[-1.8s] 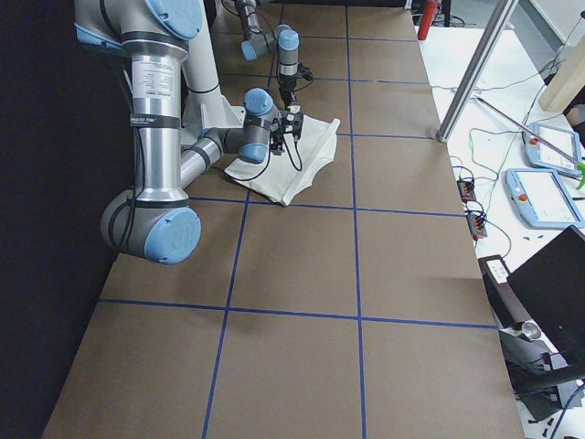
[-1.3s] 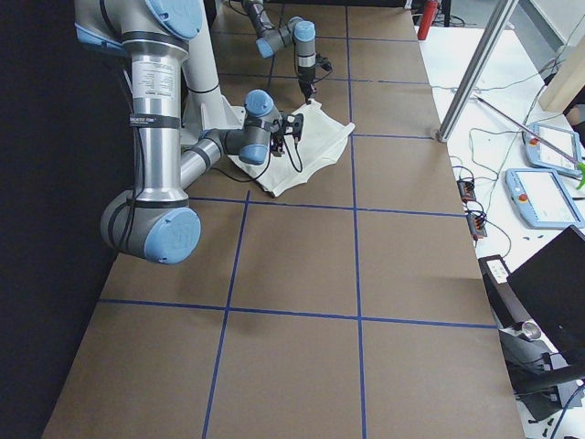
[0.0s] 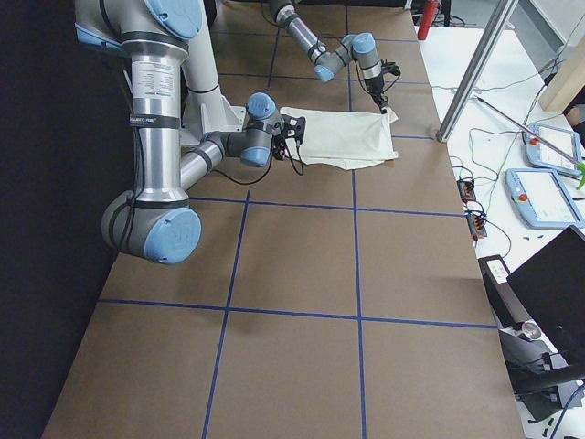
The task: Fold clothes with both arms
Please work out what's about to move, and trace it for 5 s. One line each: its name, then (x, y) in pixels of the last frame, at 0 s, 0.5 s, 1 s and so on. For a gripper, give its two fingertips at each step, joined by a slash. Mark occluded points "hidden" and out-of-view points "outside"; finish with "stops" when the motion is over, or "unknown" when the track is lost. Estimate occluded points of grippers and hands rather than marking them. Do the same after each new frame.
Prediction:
robot's left gripper: (383, 114)/(383, 114) (390, 103)/(396, 107) (377, 86)/(385, 94) (360, 67)/(365, 74) (357, 65)/(361, 73) (356, 66)/(360, 73) (356, 66)/(360, 73) (355, 67)/(359, 74) (353, 67)/(357, 75) (352, 69)/(356, 76) (321, 84)/(327, 92)
robot's right gripper: (289, 133)/(285, 156) (290, 134)/(287, 156) (295, 136)/(292, 156) (298, 137)/(296, 153) (293, 144)/(292, 158) (291, 150)/(291, 162) (290, 151)/(290, 163) (292, 152)/(293, 165) (295, 163)/(296, 174) (305, 153)/(307, 166) (306, 132)/(308, 147)

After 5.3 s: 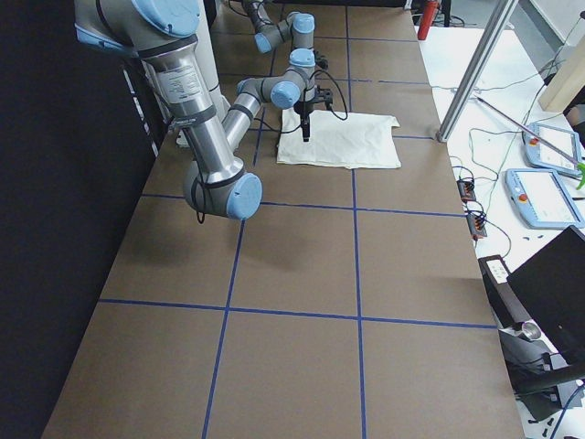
robot's left gripper: (298, 97)/(304, 105) (285, 106)/(291, 114) (285, 106)/(290, 113) (282, 110)/(285, 114) (283, 110)/(286, 114) stops
robot's right gripper: (304, 125)/(306, 141) (304, 122)/(306, 138) (304, 122)/(306, 138) (304, 123)/(306, 139) (304, 123)/(306, 139) (304, 124)/(306, 140) (304, 125)/(306, 141) (304, 126)/(306, 142) (304, 125)/(306, 141) (298, 123)/(292, 138) (295, 132)/(282, 145)

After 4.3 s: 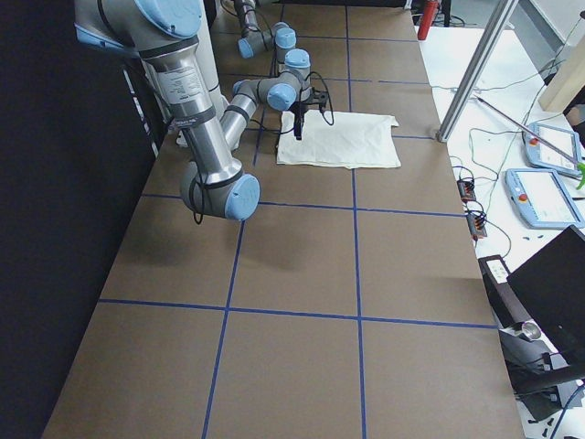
cream white shirt: (339, 140) (339, 140) (339, 140) (339, 140) (339, 140) (340, 140) (340, 139) (341, 139) (341, 139) (338, 137) (325, 135)
robot's left gripper: (287, 111)/(287, 111) (287, 111)/(287, 111) (287, 111)/(288, 111) (288, 111)/(288, 111) (288, 110)/(288, 111) (289, 110)/(289, 111) (289, 110)/(289, 111) (289, 110)/(289, 111) (289, 110)/(289, 111) (287, 107)/(287, 107) (279, 97)/(279, 97)
robot's right gripper: (301, 123)/(299, 139) (295, 127)/(284, 141) (293, 139)/(279, 151) (290, 145)/(276, 156) (291, 147)/(277, 158) (291, 148)/(277, 159) (291, 148)/(278, 158) (287, 151)/(283, 153) (288, 148)/(287, 148) (288, 145)/(287, 145) (271, 137)/(270, 138)

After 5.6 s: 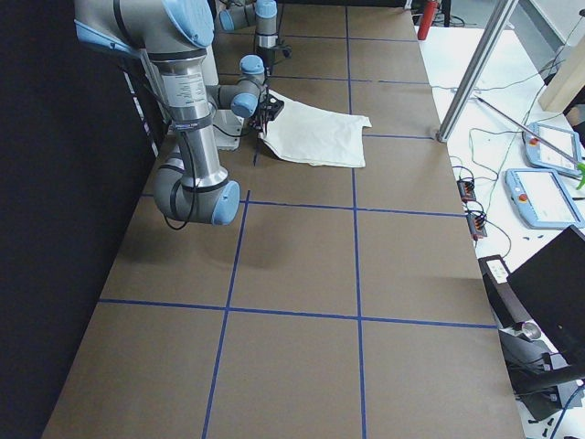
cream white shirt: (312, 132) (322, 134) (330, 139) (336, 141) (341, 140) (345, 138) (346, 137) stops
robot's left gripper: (266, 92)/(266, 93) (287, 88)/(287, 88) (329, 93)/(329, 93) (347, 99)/(347, 100) (351, 105)/(352, 106) (359, 105)/(360, 105) (368, 96)/(371, 100) (361, 95)/(366, 100) (347, 106)/(352, 110) (336, 113)/(339, 116) (317, 114)/(318, 117)
robot's right gripper: (262, 130)/(261, 131) (288, 128)/(288, 129) (320, 134)/(320, 135) (347, 143)/(347, 143) (354, 143)/(354, 144) (372, 140)/(363, 149) (378, 136)/(366, 150) stops

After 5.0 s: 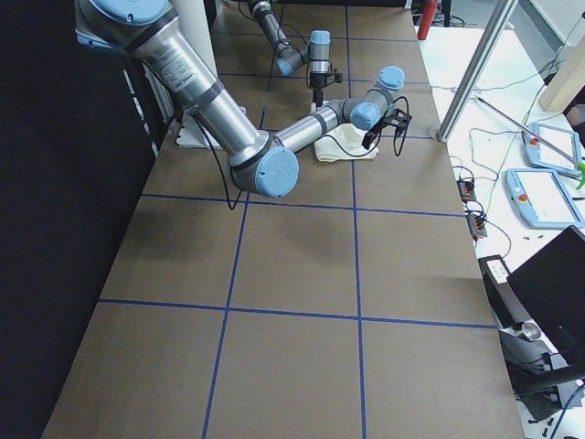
robot's left gripper: (316, 114)/(318, 117) (304, 112)/(306, 114) (315, 96)/(317, 99) (340, 72)/(341, 73) (345, 65)/(346, 67) (346, 64)/(347, 66) (346, 63)/(347, 65) (356, 53)/(357, 56) (377, 15)/(375, 22) outside outside
robot's right gripper: (378, 133)/(366, 148) (378, 131)/(367, 147) (374, 126)/(363, 142) (348, 127)/(341, 143) (340, 128)/(338, 142) (349, 128)/(349, 141) (358, 131)/(359, 144) (373, 130)/(375, 144) (384, 160)/(391, 178) (372, 230)/(382, 256) (360, 259)/(370, 287)

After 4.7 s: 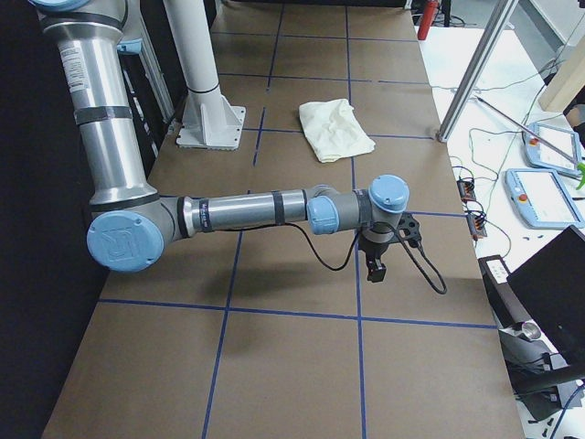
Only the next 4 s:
robot's right gripper: (362, 250)/(371, 278) (357, 266)/(365, 294) (347, 269)/(350, 300) (340, 274)/(342, 306) (336, 281)/(337, 314) stops

